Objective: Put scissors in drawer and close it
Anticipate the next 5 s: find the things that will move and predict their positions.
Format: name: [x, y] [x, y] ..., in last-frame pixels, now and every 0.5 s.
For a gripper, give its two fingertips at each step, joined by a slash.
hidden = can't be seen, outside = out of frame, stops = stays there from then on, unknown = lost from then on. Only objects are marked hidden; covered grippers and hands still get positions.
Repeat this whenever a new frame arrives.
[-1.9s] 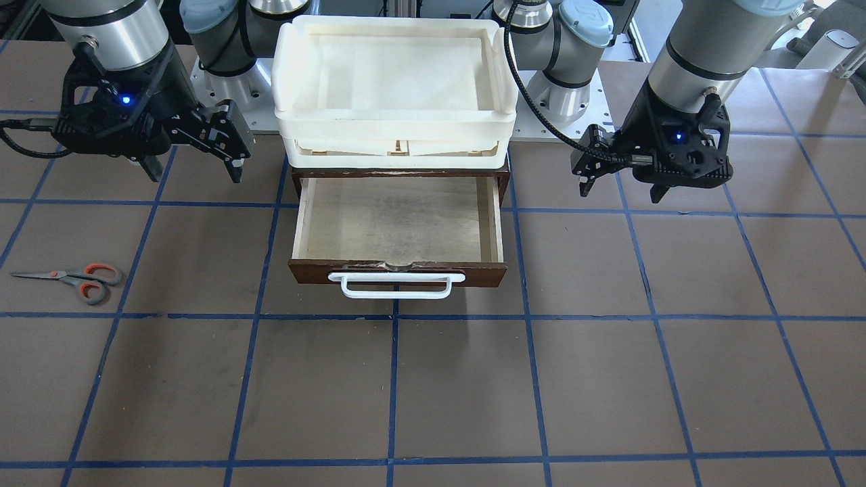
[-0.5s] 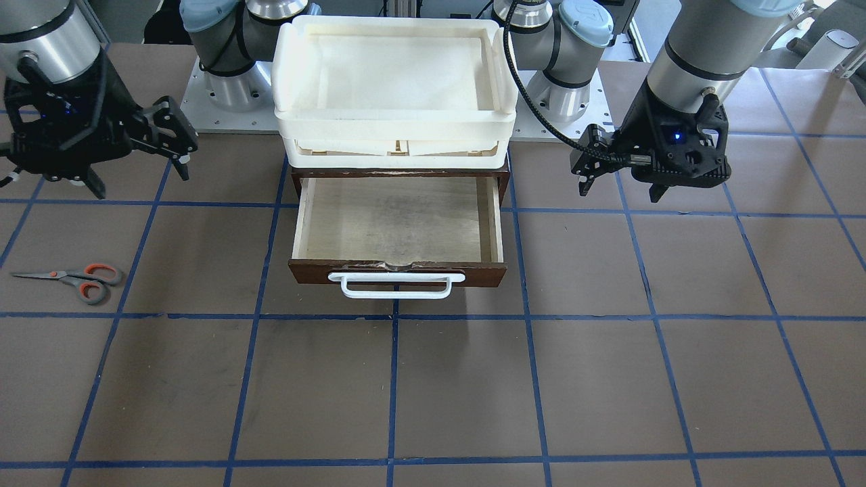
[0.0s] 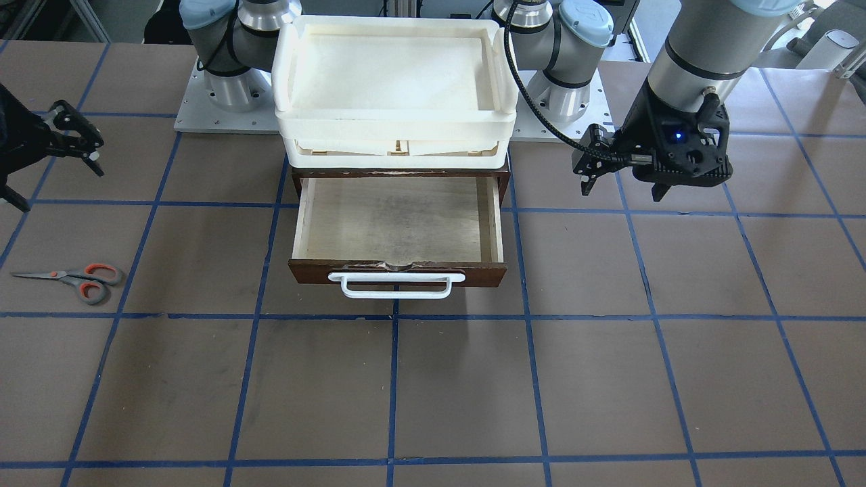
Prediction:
orange and grey scissors: [77, 281] [77, 281] [77, 281] [77, 281] [77, 281] [77, 281] [77, 281] [76, 281] [74, 279] [68, 272] [53, 250]
left gripper: [26, 210]/[101, 174] [2, 195]/[45, 187] [3, 227]/[42, 221] [7, 264]/[46, 257] [11, 295]/[49, 287] [18, 294]/[52, 286] [26, 294]/[55, 285] [29, 293]/[54, 283] [28, 293]/[46, 280] [25, 286]/[38, 271] [15, 262]/[26, 247]

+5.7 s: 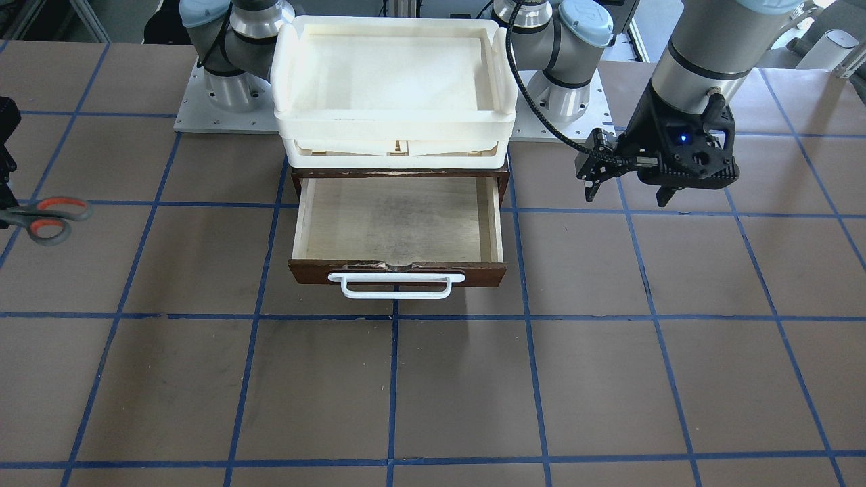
orange and grey scissors: [30, 218] [132, 212] [247, 212] [370, 216] [392, 223] [413, 230] [415, 235] [414, 239] stops
left gripper: [0, 226]/[8, 210] [85, 225]/[95, 209] [202, 230]/[209, 213] [338, 238]/[338, 220] [369, 243]/[369, 226] [399, 248]/[399, 232] [404, 251]/[404, 235] [404, 255]/[404, 238] [403, 258]/[403, 240] [344, 249]/[347, 231] [269, 231]/[292, 212]
right gripper: [590, 200]/[662, 206] [591, 200]/[664, 206] [593, 200]/[666, 207] [595, 199]/[668, 210] [595, 197]/[667, 205] [594, 195]/[666, 200] [596, 194]/[668, 198] [598, 194]/[671, 196] [600, 194]/[673, 195] [605, 196]/[678, 196] [600, 211]/[673, 208]

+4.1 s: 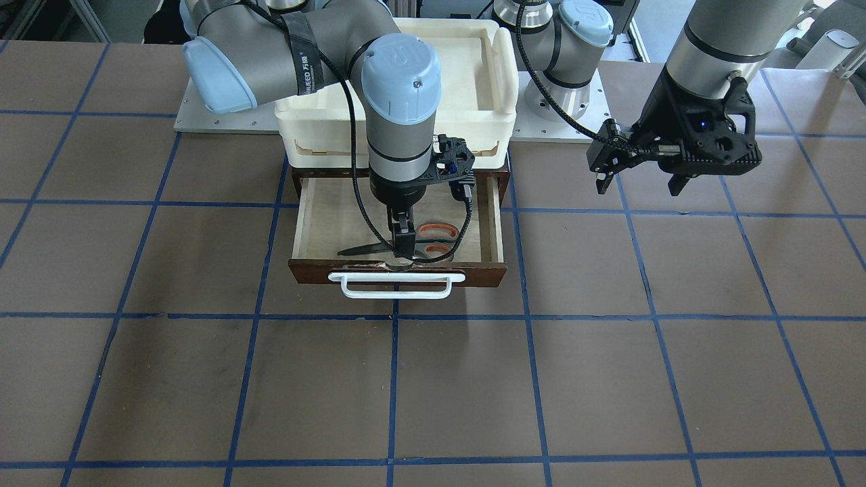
left gripper: [403, 258]/[403, 241] [328, 247]/[332, 229] [254, 225]/[286, 206] [180, 197]/[254, 177] [162, 184]/[247, 167] [167, 176]/[251, 163] [172, 167]/[255, 159] stops
right gripper: [601, 193]/[674, 195] [606, 196]/[679, 196] [596, 217]/[669, 214] [576, 248]/[650, 241] [533, 279]/[603, 273] [479, 309]/[546, 307] [426, 339]/[489, 340] [407, 343]/[471, 346] [402, 336]/[470, 340] [399, 330]/[470, 334] [399, 322]/[470, 327]

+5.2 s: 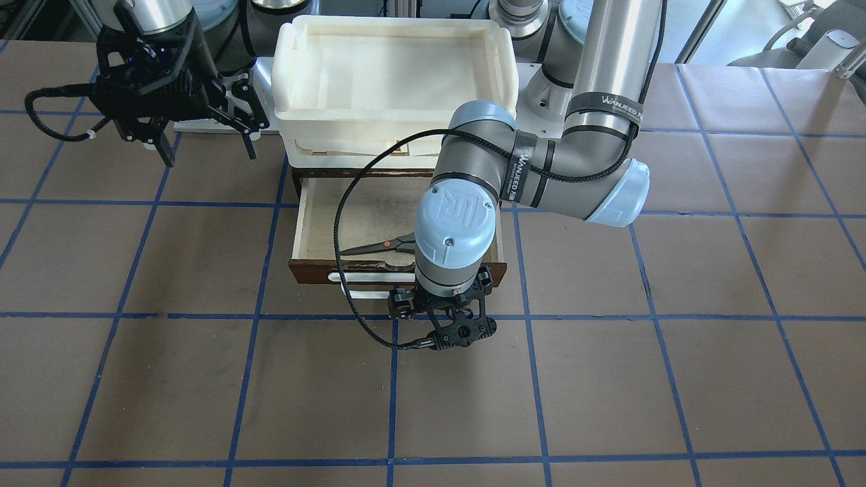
orange and grey scissors: [411, 245] [412, 240] [413, 235] [413, 226] [413, 216] [413, 208] [413, 200] hidden hidden hidden hidden
wooden drawer with white handle: [398, 233] [399, 228] [400, 224] [402, 216] [403, 207] [403, 198] [402, 190] [401, 184] [401, 178] [401, 173] [401, 171]
right gripper: [399, 319]/[470, 325] [402, 309]/[471, 315] [404, 299]/[472, 305] [405, 289]/[472, 294] [405, 278]/[471, 283] [402, 270]/[468, 274] [399, 261]/[465, 265] [399, 253]/[464, 257] [401, 245]/[463, 250] [404, 240]/[465, 245] [409, 243]/[472, 249]

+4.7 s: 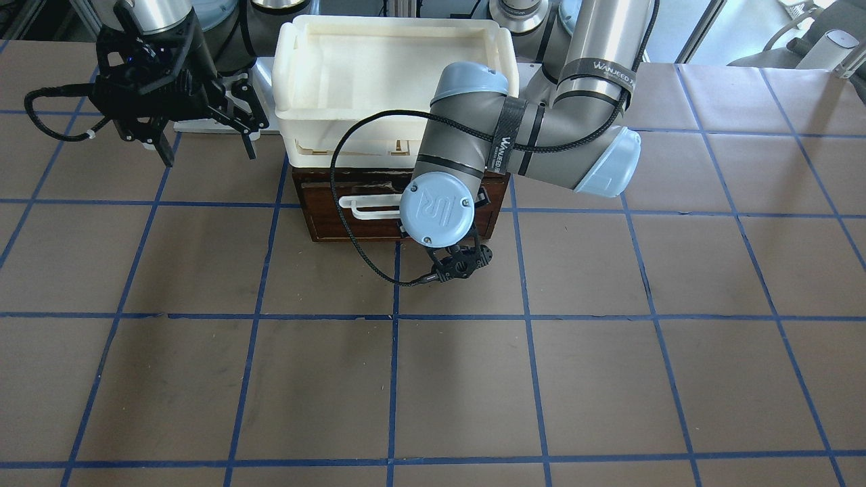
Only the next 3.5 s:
left gripper: [171, 166]/[253, 158] [171, 166]/[253, 158] [171, 166]/[253, 158] [170, 165]/[253, 157] [168, 162]/[252, 155] [170, 154]/[253, 149] [174, 144]/[254, 141] [175, 143]/[254, 141]
right gripper: [405, 238]/[465, 243] [411, 245]/[475, 251] [418, 251]/[484, 259] [447, 261]/[518, 268] [497, 274]/[574, 280] [549, 265]/[628, 268] [602, 243]/[681, 243] [596, 211]/[672, 211]

